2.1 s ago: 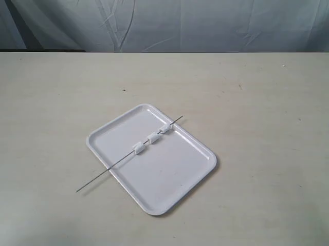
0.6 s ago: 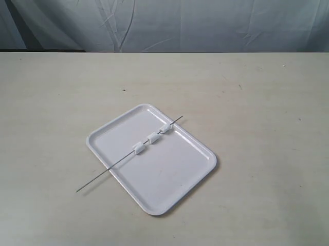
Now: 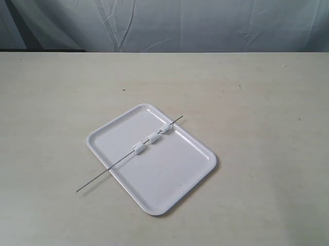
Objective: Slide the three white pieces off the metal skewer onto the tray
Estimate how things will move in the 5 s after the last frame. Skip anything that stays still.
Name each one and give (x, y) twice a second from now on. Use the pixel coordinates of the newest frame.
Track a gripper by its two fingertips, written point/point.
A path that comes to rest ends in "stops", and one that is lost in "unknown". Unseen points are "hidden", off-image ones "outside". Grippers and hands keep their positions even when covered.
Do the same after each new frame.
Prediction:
robot's left gripper: outside outside outside (88, 34)/(88, 34) (29, 5)/(29, 5) (83, 96)/(83, 96) (98, 85)/(98, 85) (88, 47)/(88, 47) outside (31, 112)/(31, 112) (83, 160)/(83, 160)

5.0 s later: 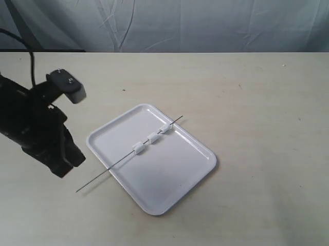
metal skewer: (130, 154) (129, 154) (129, 153) (129, 153) (129, 152) (129, 151) (122, 157) (110, 160) (91, 163) (95, 161) (94, 162)
white cylindrical piece: (166, 128) (166, 128) (166, 128) (166, 128) (166, 128) (165, 127) (159, 130) (149, 123) (135, 111) (142, 105) (143, 104)
white cylindrical piece: (153, 137) (153, 137) (153, 137) (153, 137) (153, 137) (152, 137) (146, 140) (137, 134) (122, 126) (130, 121) (130, 121)
white cylindrical piece: (139, 148) (139, 148) (139, 148) (139, 148) (139, 148) (138, 146) (132, 151) (122, 149) (106, 146) (114, 140) (113, 141)
robot's left gripper: (83, 160)/(83, 160) (83, 174)/(84, 176) (81, 181)/(87, 189) (85, 180)/(90, 187) (88, 179)/(91, 184) (92, 184)/(93, 185) (91, 185)/(91, 186) (82, 192)/(83, 193) (61, 209)/(62, 210) (71, 206)/(72, 206) (70, 206)/(71, 206)
robot's right gripper: outside outside outside outside (301, 98)/(301, 98) (285, 103)/(286, 103) (263, 103)/(267, 105) (189, 127)/(203, 138) (136, 114)/(152, 122) (131, 105)/(146, 115) (132, 106)/(142, 112)

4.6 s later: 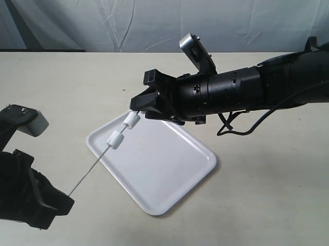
metal skewer: (96, 161) (93, 162) (90, 164) (87, 157) (85, 156) (73, 155) (60, 173) (75, 177) (78, 164) (86, 150) (87, 147)
white cylindrical piece: (144, 104) (142, 104) (141, 104) (132, 89) (137, 79) (137, 54) (153, 58) (147, 144) (134, 166) (127, 167) (126, 168)
white cylindrical piece: (132, 120) (129, 121) (126, 122) (116, 114) (114, 114) (99, 115) (87, 140) (100, 146) (102, 129) (104, 115) (106, 109)
white cylindrical piece: (115, 139) (112, 141) (109, 143) (100, 136) (99, 136) (83, 138) (71, 160) (85, 165) (88, 149) (94, 136) (94, 133)
robot's left gripper: (71, 206)/(72, 206) (67, 206)/(68, 207) (62, 211)/(63, 212) (60, 213)/(60, 214) (57, 215)/(58, 215) (35, 239)/(36, 240) (15, 234)/(16, 234) (38, 237)/(38, 238) (44, 220)/(45, 221) (67, 211)/(68, 211) (64, 209)/(65, 210)
robot's right gripper: (130, 104)/(145, 114) (132, 106)/(142, 112) (133, 107)/(138, 110) (126, 91)/(130, 94) (132, 85)/(136, 87) (139, 43)/(143, 46) (146, 73)/(150, 74) (142, 151)/(146, 151) (117, 145)/(132, 147) (88, 116)/(104, 123) (94, 115)/(101, 119)

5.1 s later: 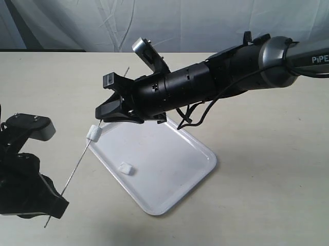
metal skewer: (87, 147) (83, 156) (78, 164) (80, 160) (86, 147) (92, 134) (93, 131) (92, 130) (91, 129) (87, 146) (82, 163)
white cylindrical piece: (106, 109) (125, 119) (144, 130) (145, 138) (135, 146) (125, 154) stops
white cylindrical piece: (94, 133) (91, 141) (88, 148) (89, 142) (93, 128) (97, 114) (98, 110) (98, 109) (98, 108) (122, 74) (150, 54)
robot's left gripper: (64, 210)/(65, 211) (49, 234)/(50, 235) (40, 227)/(41, 228) (50, 228)/(51, 229) (64, 201)/(65, 201) (83, 193)/(84, 194) (84, 193)/(85, 193) (82, 193)/(83, 193) (81, 193)/(82, 194) (67, 224)/(68, 224) (65, 231)/(66, 231)
robot's right gripper: (96, 113)/(102, 117) (130, 65)/(135, 70) (152, 116)/(158, 117) (136, 140)/(148, 140) (106, 141)/(120, 143) (83, 116)/(97, 122) (85, 114)/(95, 118) (87, 114)/(95, 117) (89, 114)/(94, 116) (98, 91)/(104, 95) (139, 42)/(145, 46)

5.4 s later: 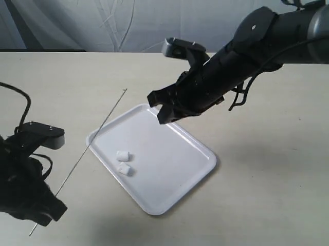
metal skewer: (78, 162) (97, 155) (111, 155) (117, 147) (120, 144) stops
white cylindrical piece: (123, 156) (123, 156) (123, 156) (126, 152) stops
white cylindrical piece: (164, 114) (151, 147) (136, 168) stops
robot's left gripper: (50, 221)/(51, 221) (79, 200)/(80, 200) (88, 200)/(89, 201) (90, 191)/(98, 195) (77, 190)/(85, 196) (45, 104)/(56, 113) outside outside (4, 152)/(16, 160) (24, 177)/(34, 182) (3, 164)/(15, 168)
robot's right gripper: (158, 123)/(165, 122) (152, 155)/(167, 152) (151, 122)/(167, 118) (149, 106)/(166, 102) (154, 100)/(170, 94) (206, 28)/(227, 17) outside (293, 183)/(306, 165) (276, 206)/(288, 188) (269, 222)/(280, 202) (269, 222)/(280, 202)

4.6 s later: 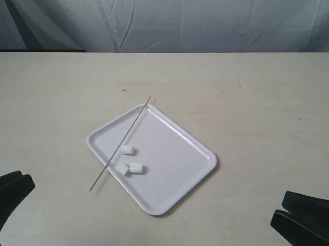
robot's left gripper: (22, 176)/(32, 181) outside/(2, 157) outside outside outside outside outside outside outside outside outside
robot's right gripper: (269, 222)/(280, 202) (269, 222)/(280, 202) (315, 165)/outside outside outside outside outside stops

